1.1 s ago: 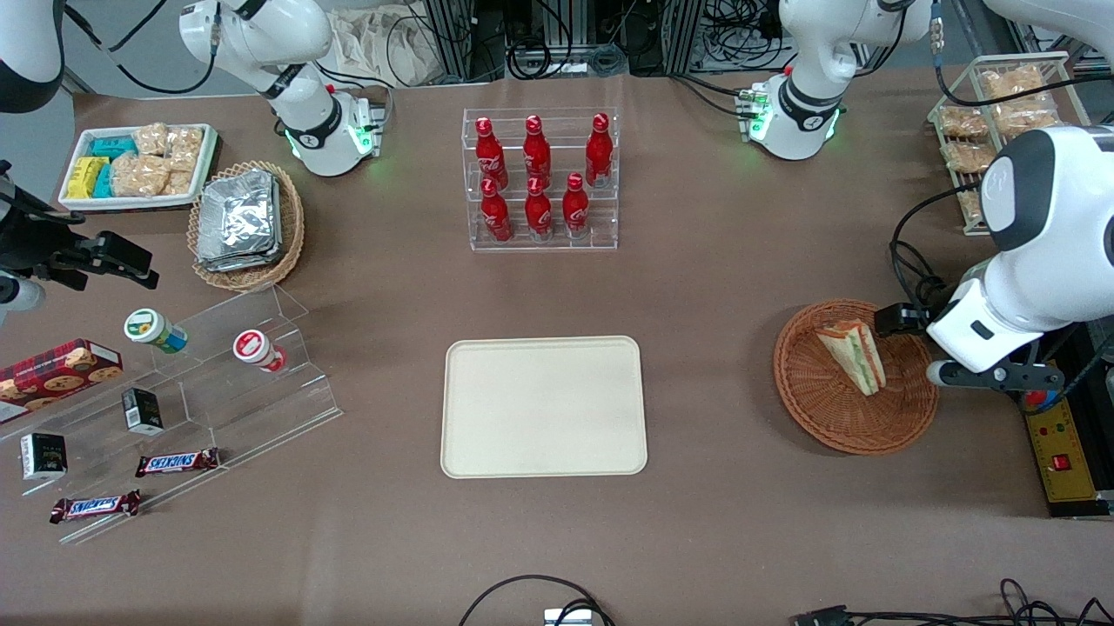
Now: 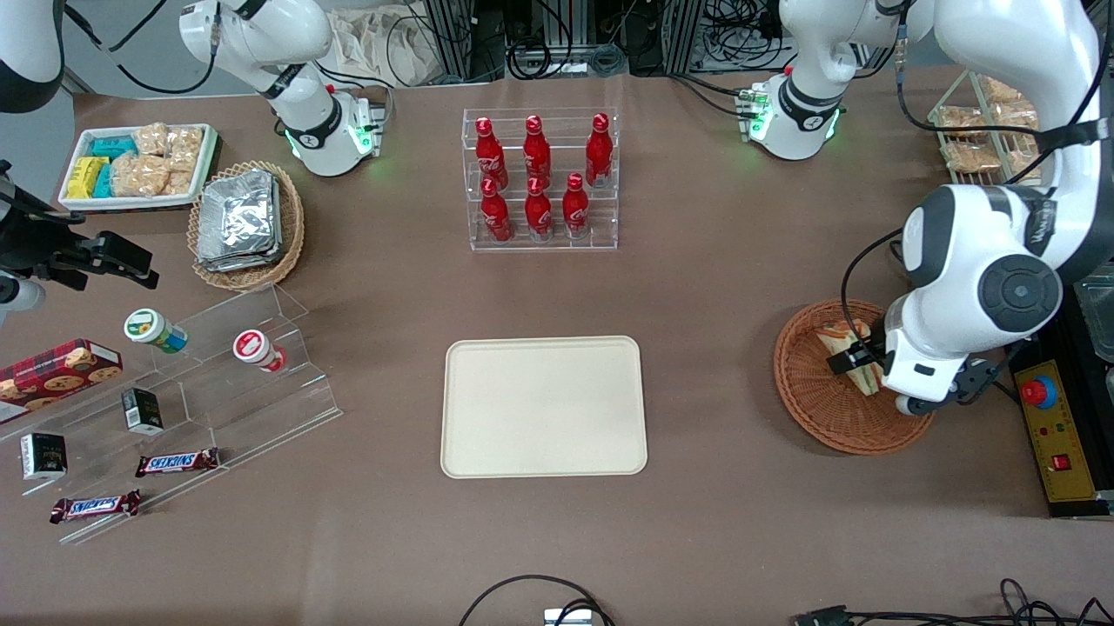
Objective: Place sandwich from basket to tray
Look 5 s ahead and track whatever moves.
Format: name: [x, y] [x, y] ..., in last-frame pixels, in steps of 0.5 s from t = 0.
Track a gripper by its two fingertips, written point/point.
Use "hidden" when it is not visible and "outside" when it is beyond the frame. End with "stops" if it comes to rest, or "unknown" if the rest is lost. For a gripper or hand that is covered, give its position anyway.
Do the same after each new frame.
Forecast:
triangular sandwich: [853, 356] [853, 356] [853, 357] [854, 360] [825, 352] [728, 363] [628, 399] [609, 402] stops
gripper: [839, 362]/[889, 338] [841, 364]/[882, 338] [839, 353]/[875, 327] [847, 349]/[861, 340] [841, 332]/[852, 328] [696, 309]/[708, 309] [622, 372]/[631, 372] [608, 384]/[619, 384] [594, 386]/[636, 385] [658, 323]/[712, 328] [827, 292]/[888, 287]

